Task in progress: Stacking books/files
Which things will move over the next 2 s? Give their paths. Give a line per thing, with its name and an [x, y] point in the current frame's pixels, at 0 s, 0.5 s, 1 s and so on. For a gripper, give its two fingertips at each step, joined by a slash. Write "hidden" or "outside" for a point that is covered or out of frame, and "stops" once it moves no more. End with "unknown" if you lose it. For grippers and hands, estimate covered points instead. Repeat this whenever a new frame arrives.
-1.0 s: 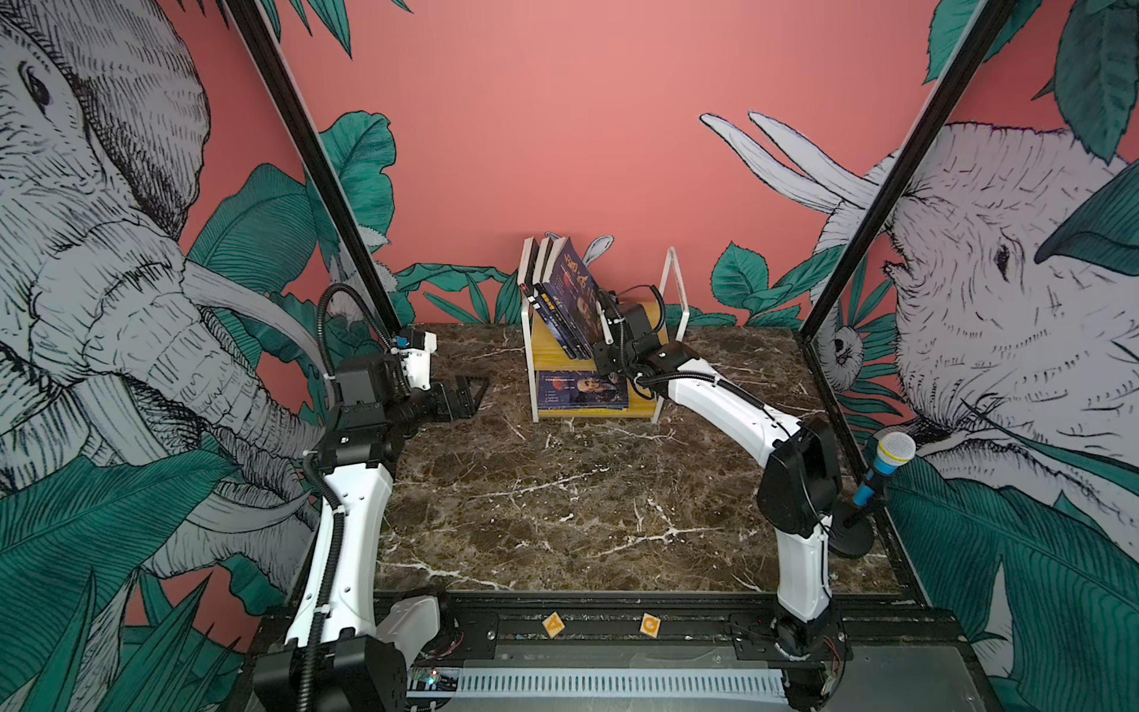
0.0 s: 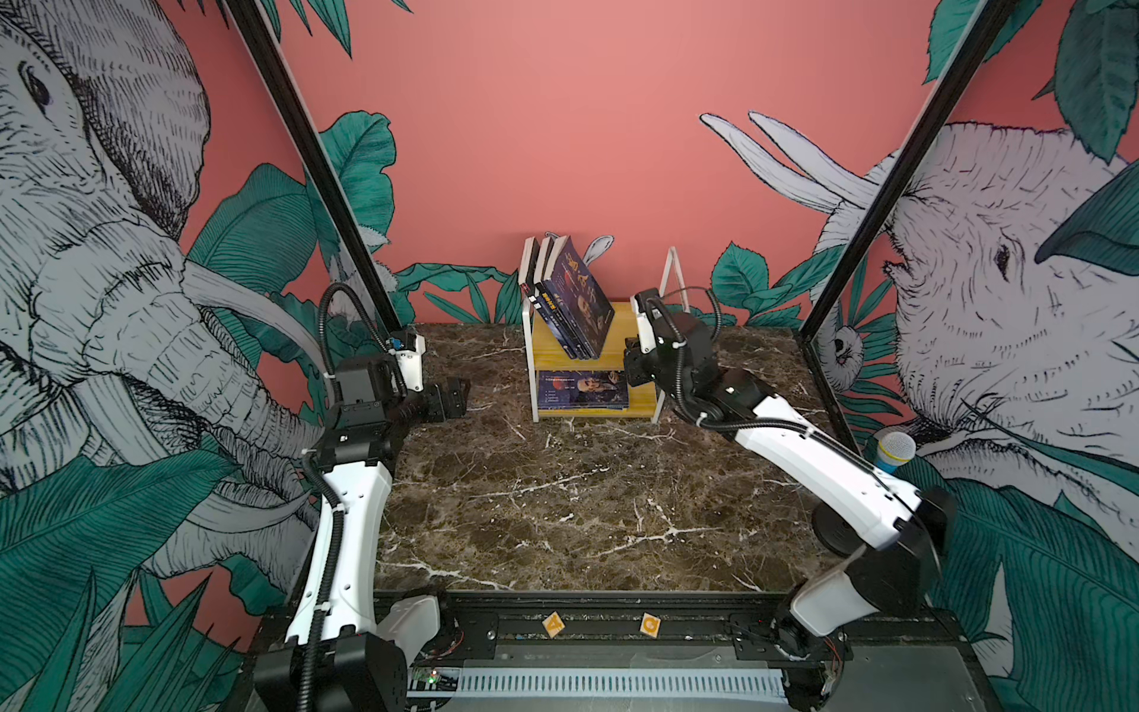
left gripper: [468, 383]/[464, 411] [475, 406]/[472, 433] [481, 430]/[479, 454] [492, 442]/[490, 464] [494, 437]/[493, 457]
right gripper: [628, 344]/[630, 374] [667, 386]/[668, 412] [705, 428]/[706, 451] [726, 443]/[725, 464] [734, 435]/[732, 455]

